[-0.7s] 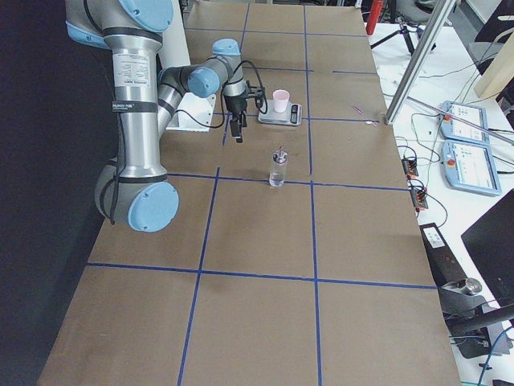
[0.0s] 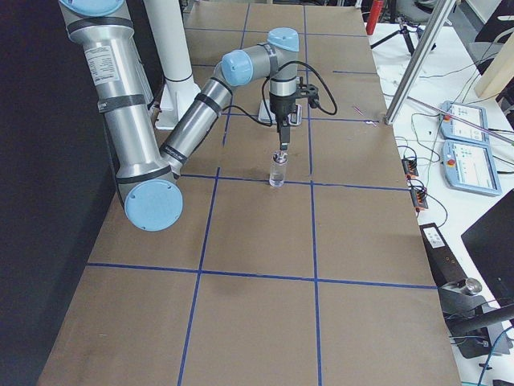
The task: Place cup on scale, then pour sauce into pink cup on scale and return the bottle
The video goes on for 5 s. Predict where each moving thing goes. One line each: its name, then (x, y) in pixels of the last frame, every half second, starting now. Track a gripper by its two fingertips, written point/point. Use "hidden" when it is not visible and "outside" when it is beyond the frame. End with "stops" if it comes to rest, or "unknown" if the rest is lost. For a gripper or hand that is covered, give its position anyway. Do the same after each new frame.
robot's right gripper: (279, 134)/(283, 150) (292, 170)/(298, 193) (287, 216)/(292, 243) (284, 237)/(288, 265) (292, 252)/(296, 280) (297, 241)/(298, 269) (287, 226)/(288, 254) (277, 239)/(278, 266) (279, 243)/(281, 272) (282, 244)/(282, 273) (283, 243)/(283, 272)

